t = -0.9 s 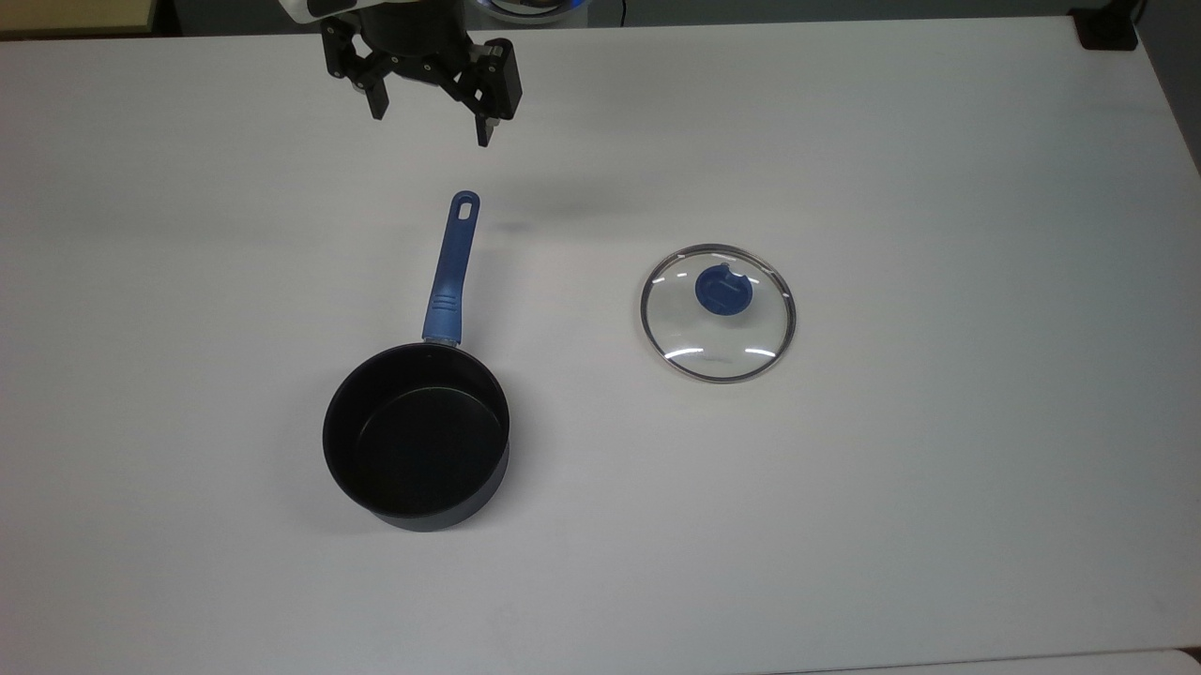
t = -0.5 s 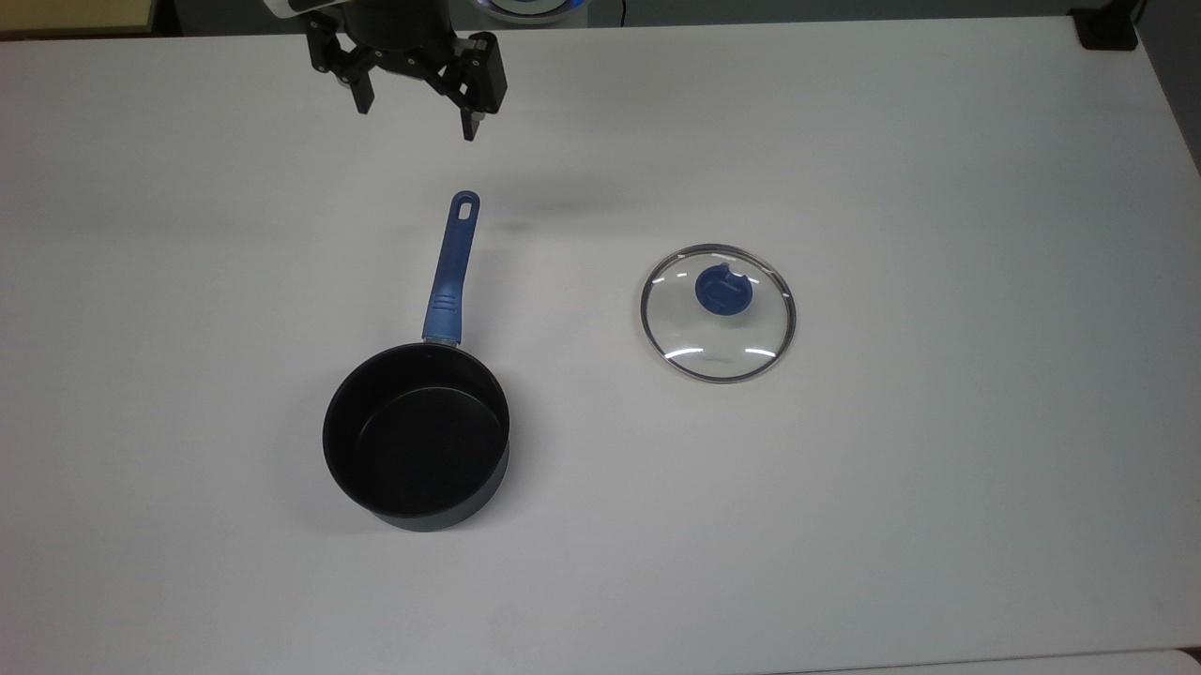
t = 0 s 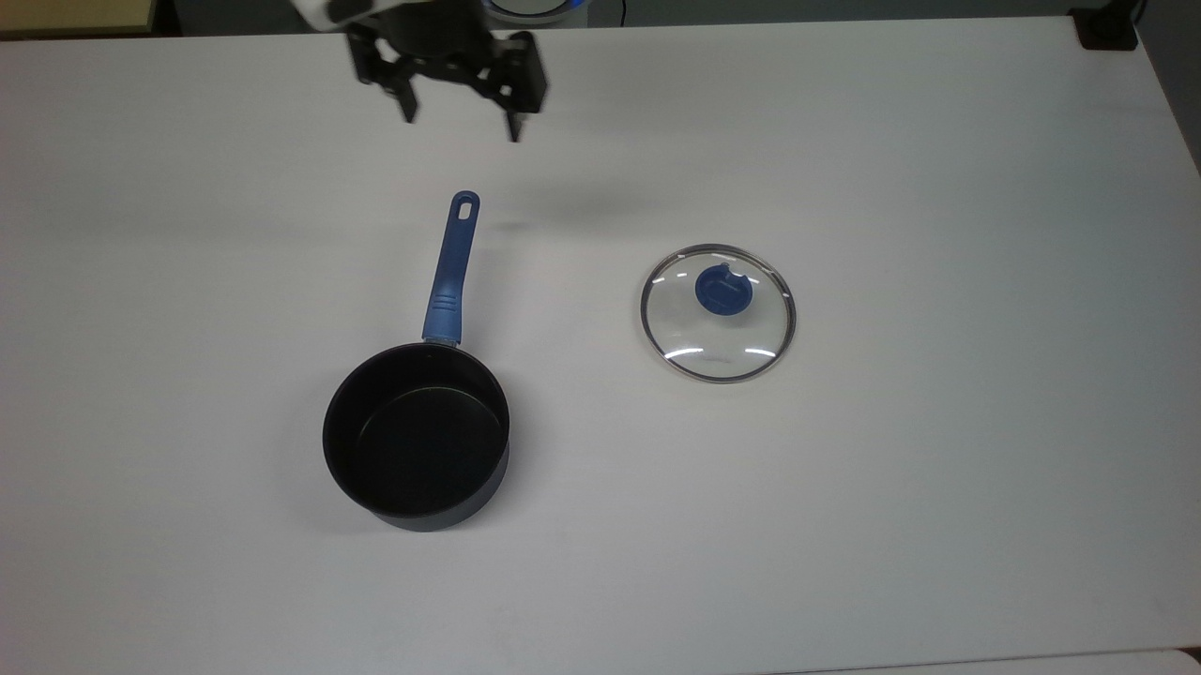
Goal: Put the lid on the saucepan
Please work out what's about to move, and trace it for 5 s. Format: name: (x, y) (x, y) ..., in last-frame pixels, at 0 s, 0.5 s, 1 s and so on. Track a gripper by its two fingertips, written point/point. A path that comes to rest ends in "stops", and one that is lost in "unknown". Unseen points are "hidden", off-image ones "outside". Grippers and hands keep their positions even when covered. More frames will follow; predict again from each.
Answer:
glass lid with blue knob: (719, 311) (719, 311) (719, 311) (718, 311) (711, 310) (706, 312) (667, 277) (542, 255) (386, 295) (378, 336) (383, 373)
gripper: (420, 119)/(514, 135) (599, 179)/(692, 195) (700, 236)/(782, 256) (689, 262)/(766, 287) (685, 278)/(756, 303) (689, 292)/(741, 313) (652, 256)/(707, 282) (510, 221)/(566, 252) (352, 258)/(398, 295) (342, 302)/(383, 341) (353, 335)/(390, 377)

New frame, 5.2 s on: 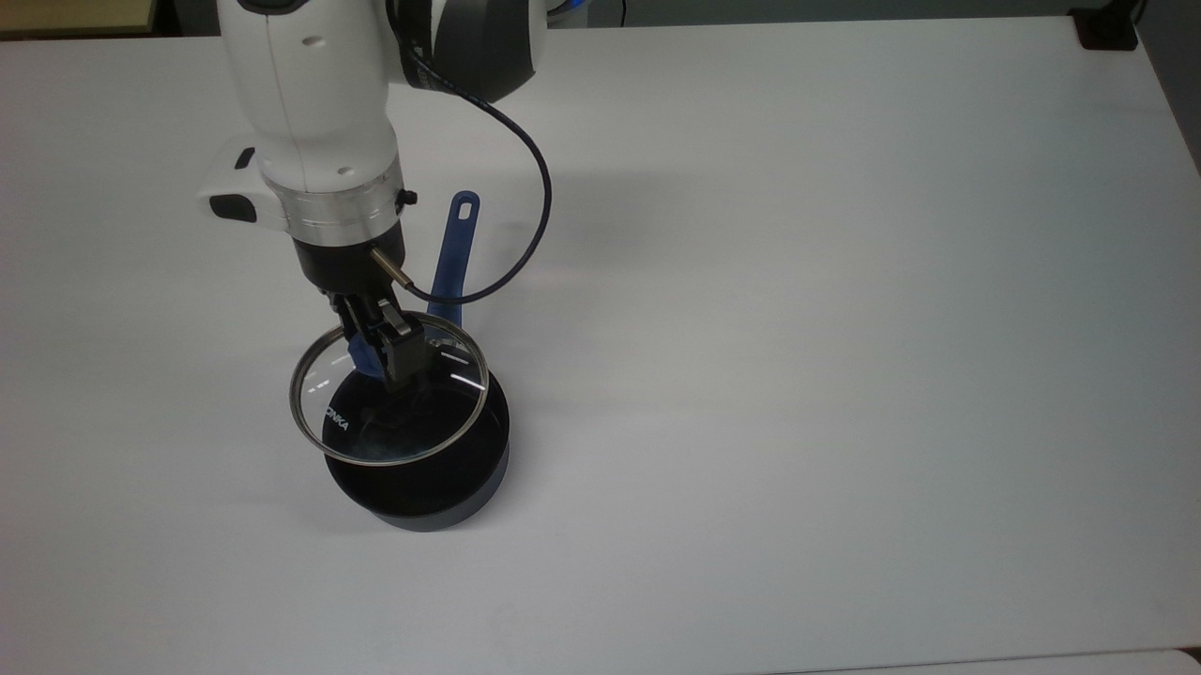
glass lid with blue knob: (390, 386) (403, 405) (403, 416) (412, 424) (417, 426) (419, 427) (420, 416) stops
gripper: (363, 341)/(398, 385) (379, 358)/(412, 402) (376, 372)/(406, 417) (391, 381)/(421, 425) (394, 381)/(424, 426) (395, 385)/(426, 429) (403, 390)/(440, 437) (402, 377)/(449, 436) (448, 310)/(519, 361) (465, 162)/(559, 177) (457, 118)/(553, 119)

